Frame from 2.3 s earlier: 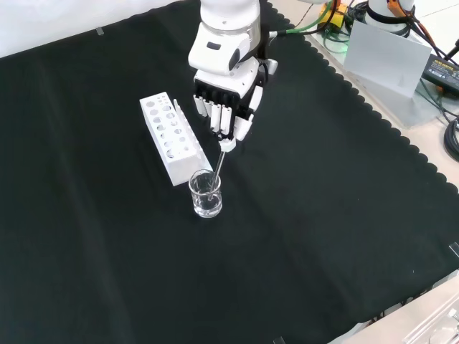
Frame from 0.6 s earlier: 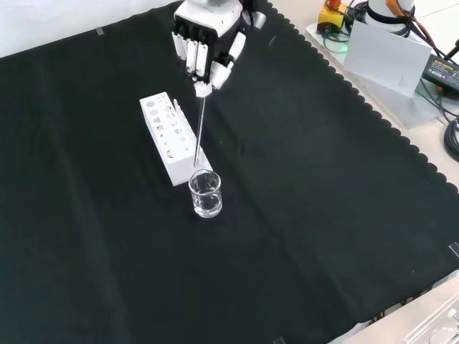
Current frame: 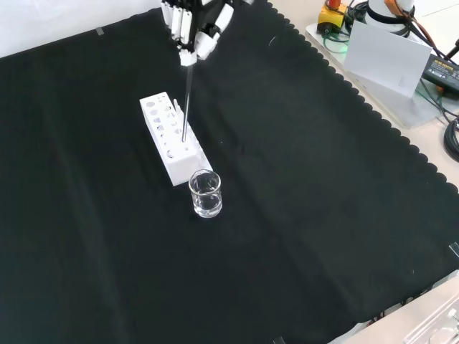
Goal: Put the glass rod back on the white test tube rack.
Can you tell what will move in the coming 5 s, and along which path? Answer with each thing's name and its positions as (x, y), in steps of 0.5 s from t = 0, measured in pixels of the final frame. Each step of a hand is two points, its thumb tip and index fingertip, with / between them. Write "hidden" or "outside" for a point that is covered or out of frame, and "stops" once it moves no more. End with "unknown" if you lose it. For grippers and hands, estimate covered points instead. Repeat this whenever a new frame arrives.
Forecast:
glass rod: (188, 97) (176, 78) (164, 59) (168, 57) (172, 55) (175, 58) (179, 66) (178, 70) (177, 73) (175, 75) (173, 77)
white five-fingered robot hand: (197, 54)/(189, 62) (184, 35)/(175, 42) (171, 16)/(162, 22) (175, 14)/(166, 20) (178, 11)/(170, 17) (182, 15)/(173, 21) (184, 23)/(176, 29) (184, 29)/(175, 34) (182, 33)/(173, 39) (179, 36)/(171, 42) (178, 37)/(169, 43)

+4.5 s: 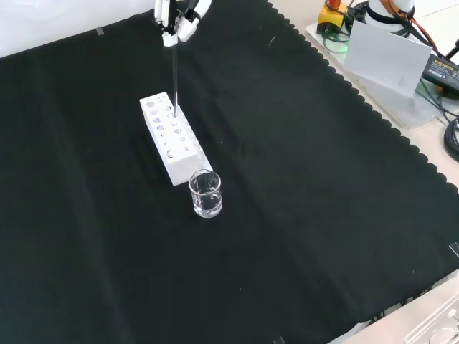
glass rod: (175, 76) (173, 77) (171, 78) (171, 79) (169, 78) (171, 80) (172, 83) (173, 87) (174, 91) (174, 99) (174, 109)
white five-fingered robot hand: (179, 37)/(171, 42) (177, 37)/(169, 43) (176, 38)/(167, 44) (175, 39)/(166, 45) (173, 39)/(164, 45) (175, 41)/(167, 46) (176, 44)/(168, 50) (177, 48)/(168, 54) (177, 52)/(169, 58) (178, 61)/(170, 67) (175, 75)/(167, 82)

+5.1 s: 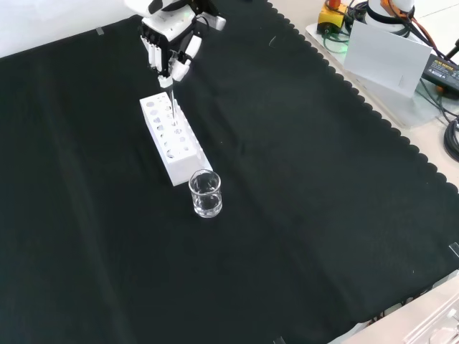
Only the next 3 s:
white five-fingered robot hand: (174, 77)/(167, 83) (176, 80)/(169, 86) (178, 78)/(169, 85) (178, 73)/(164, 83) (181, 68)/(166, 77) (180, 59)/(165, 70) (184, 42)/(169, 50)

